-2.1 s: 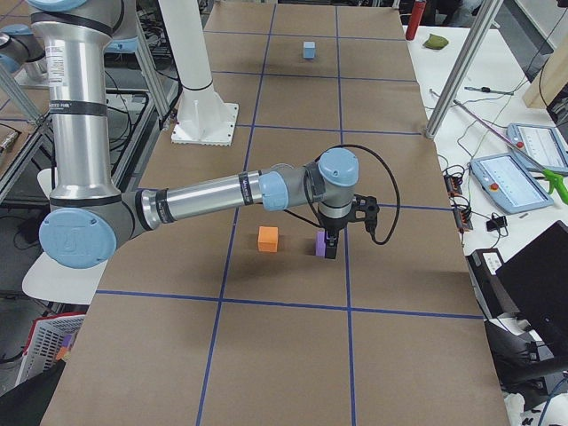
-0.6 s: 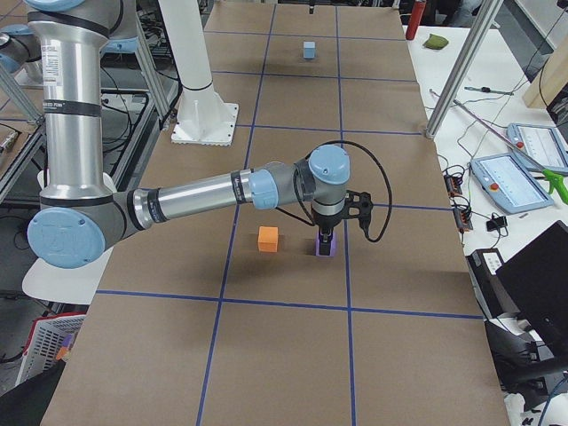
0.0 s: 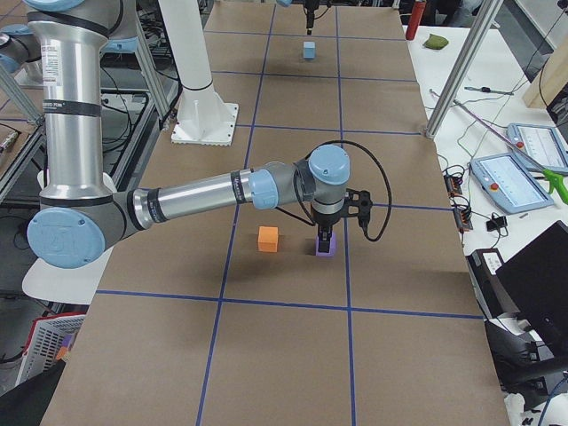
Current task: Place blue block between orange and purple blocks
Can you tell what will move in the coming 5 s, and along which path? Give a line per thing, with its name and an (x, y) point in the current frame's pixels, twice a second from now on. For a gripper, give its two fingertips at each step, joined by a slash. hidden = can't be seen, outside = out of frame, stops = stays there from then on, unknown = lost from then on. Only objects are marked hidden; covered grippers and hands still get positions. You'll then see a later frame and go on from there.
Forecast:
light blue block: (309, 51) (309, 51) (309, 51) (309, 51) (310, 53) (309, 79) (309, 104) (307, 127) (302, 144) (301, 148) (301, 149)
robot's left gripper: (307, 27)/(308, 33) (306, 37)/(306, 44) (307, 43)/(307, 51) (308, 46)/(308, 55) (308, 51)/(308, 58) (318, 61)/(318, 67) (312, 94)/(312, 101) (307, 128)/(307, 137) (301, 141)/(301, 151) (301, 145)/(300, 155) (300, 143)/(299, 156)
robot's right gripper: (325, 220)/(324, 248) (325, 219)/(324, 248) (325, 219)/(323, 248) (325, 219)/(323, 247) (324, 218)/(323, 246) (323, 216)/(323, 244) (322, 218)/(324, 246) (322, 218)/(323, 246) (319, 211)/(321, 238) (314, 204)/(317, 230) (312, 198)/(316, 224)

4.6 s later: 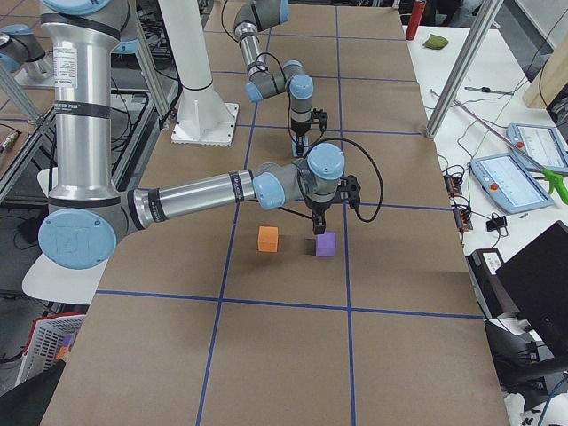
light blue block: (301, 149) (301, 149) (301, 149) (301, 149) (301, 149) (301, 149) (301, 149) (301, 149) (305, 146) (309, 144) (313, 178)
robot's left gripper: (300, 145)/(300, 155) (300, 141)/(299, 156) (308, 125)/(308, 138) (311, 89)/(311, 99) (310, 66)/(308, 75) stops
robot's right gripper: (313, 202)/(316, 229) (312, 196)/(316, 222) (315, 187)/(319, 212) (316, 159)/(316, 180) (302, 139)/(300, 156) (297, 137)/(296, 153) (300, 140)/(299, 157) (301, 142)/(300, 158) (301, 145)/(300, 158) (309, 140)/(308, 151) (317, 172)/(315, 185)

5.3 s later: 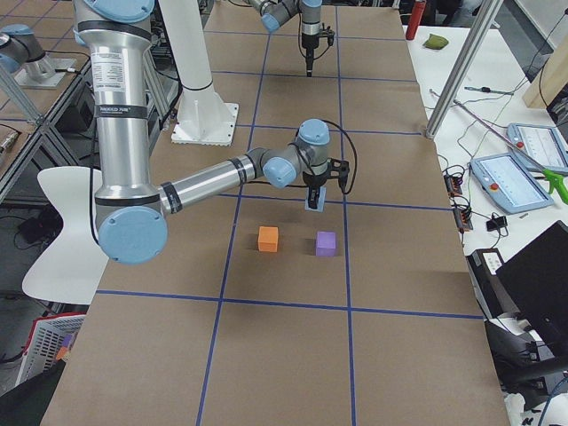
light blue block: (315, 200) (309, 219) (304, 229) (301, 232) (298, 235) (296, 238) stops
robot's right gripper: (314, 199)/(313, 213) (308, 219)/(306, 234) (306, 222)/(304, 237) (301, 226)/(299, 240) (299, 230)/(296, 244) (297, 233)/(295, 247) (295, 236)/(294, 249) (295, 236)/(294, 250) (295, 235)/(294, 250) (296, 228)/(295, 249) (301, 213)/(300, 236)

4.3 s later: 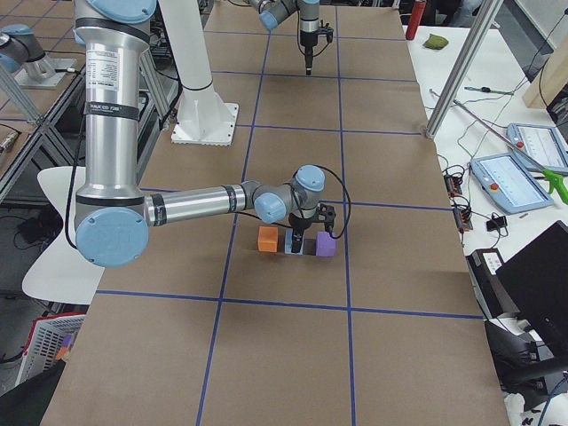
robot's left gripper: (308, 66)/(308, 75) (308, 64)/(308, 73) (310, 58)/(310, 67) (315, 37)/(312, 47) (324, 6)/(318, 14) outside/(319, 0) outside outside outside stops
robot's right gripper: (295, 231)/(294, 252) (299, 217)/(298, 238) (307, 213)/(306, 236) (315, 221)/(316, 247) (310, 239)/(313, 268) (309, 243)/(313, 273) (313, 240)/(317, 270) (312, 240)/(318, 269) (311, 236)/(318, 264) stops

